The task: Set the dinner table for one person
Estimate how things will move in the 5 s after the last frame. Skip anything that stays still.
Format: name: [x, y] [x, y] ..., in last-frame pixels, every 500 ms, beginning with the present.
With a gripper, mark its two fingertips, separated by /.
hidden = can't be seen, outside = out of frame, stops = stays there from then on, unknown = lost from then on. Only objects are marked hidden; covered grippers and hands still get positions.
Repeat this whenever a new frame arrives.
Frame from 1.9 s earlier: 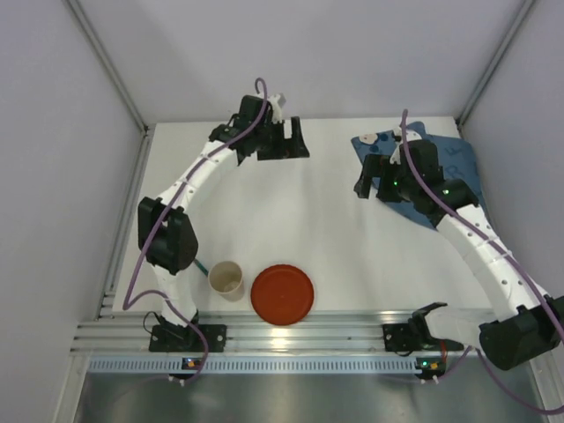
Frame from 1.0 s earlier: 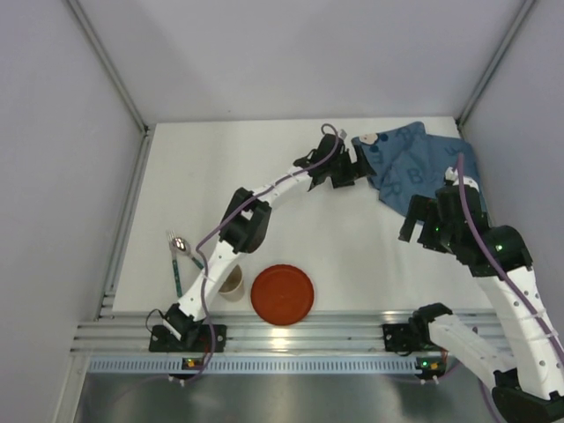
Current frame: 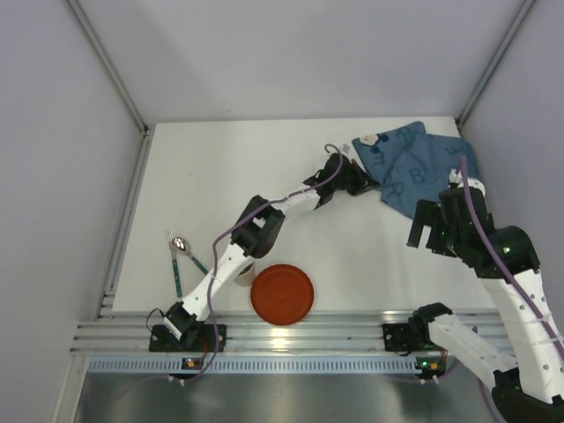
blue lettered placemat: [421, 170] [400, 177] [364, 183] [320, 189] [315, 193] [310, 197] stops
beige cup: [241, 268] [239, 266] [239, 265] [239, 265] [239, 265] [239, 265] [239, 265] [239, 265] [242, 266] [283, 203] [340, 149]
robot's left gripper: [379, 185]/[379, 185] [358, 170]/[358, 170] [242, 157]/[265, 147] [244, 185]/[268, 177] [238, 212]/[263, 204] [223, 228]/[250, 220] [212, 191]/[240, 181] [183, 214]/[209, 197] [183, 240]/[206, 222] [189, 246]/[209, 231] [201, 278]/[219, 263]
robot's right gripper: [414, 236]/[454, 244] [397, 223]/[434, 230] [379, 224]/[412, 233] [374, 229]/[407, 238] [370, 233]/[402, 239] [359, 224]/[390, 227] [281, 221]/[305, 208] [245, 254]/[267, 236] [255, 254]/[256, 253] [261, 196]/[262, 196] [375, 140]/[375, 140]

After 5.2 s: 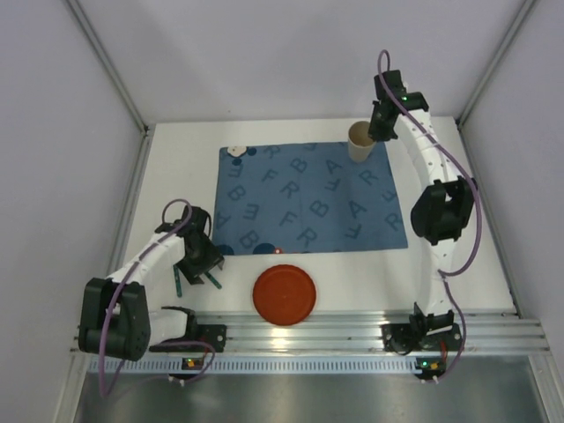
red plate: [285, 294] [285, 294] [285, 294] [285, 294] [285, 294] [285, 294] [285, 294] [285, 294] [285, 294] [287, 292] [293, 284]
green-handled spoon: [197, 262] [199, 261] [206, 252] [233, 210] [293, 182] [301, 180] [310, 184] [335, 200] [362, 207] [366, 212] [366, 212]
robot's left gripper: [203, 281]/[220, 268] [207, 278]/[219, 271] [214, 271]/[215, 270] [237, 202]/[238, 202] [295, 189]/[296, 189] [304, 192]/[305, 191] [290, 193]/[316, 182] [248, 192]/[276, 179] [232, 239]/[260, 231] [237, 267]/[262, 262] [263, 289]/[264, 289]
robot's right gripper: [376, 140]/[376, 140] [367, 149]/[385, 154] [362, 136]/[384, 142] [298, 183]/[321, 180] [286, 204]/[304, 202] [297, 206]/[303, 205] [304, 207]/[305, 207] [345, 235]/[346, 235] [359, 237]/[361, 238] [365, 228]/[386, 230] [372, 218]/[394, 220]

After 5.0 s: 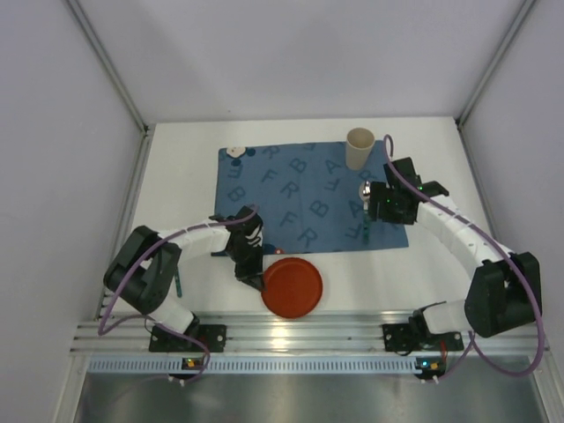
red plate: [292, 287] [313, 230] [315, 205] [303, 197] stops
green-handled fork: [175, 263] [175, 263] [175, 263] hidden [175, 263] [175, 263] [179, 261] [182, 237] [206, 198] [235, 193] [239, 205]
robot's left gripper: [263, 289]/[264, 289] [283, 233]/[283, 233] [289, 209]/[289, 209] [260, 210]/[286, 204] [166, 232]/[193, 215] [162, 263]/[186, 246] [180, 255]/[183, 252] [175, 247]/[175, 247] [204, 185]/[204, 185] [245, 187]/[245, 187] [240, 200]/[241, 200]
robot's right gripper: [372, 218]/[395, 220] [378, 219]/[402, 222] [386, 228]/[410, 231] [382, 232]/[406, 234] [375, 234]/[398, 236] [372, 235]/[395, 237] [372, 236]/[395, 238] [373, 235]/[396, 237] [374, 227]/[398, 229] [383, 229]/[407, 232] [384, 229]/[409, 233]

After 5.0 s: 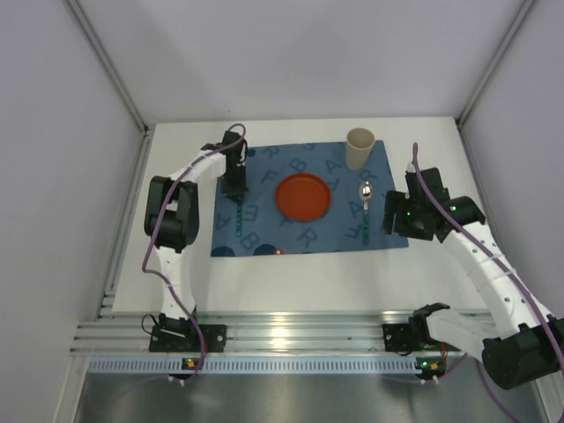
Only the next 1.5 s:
robot's left gripper: [240, 201]/[241, 201] [227, 209]/[254, 206] [222, 173]/[253, 168] [199, 216]/[230, 208]
robot's right gripper: [384, 229]/[408, 233] [383, 230]/[408, 233] [385, 198]/[418, 202] [379, 213]/[410, 219]

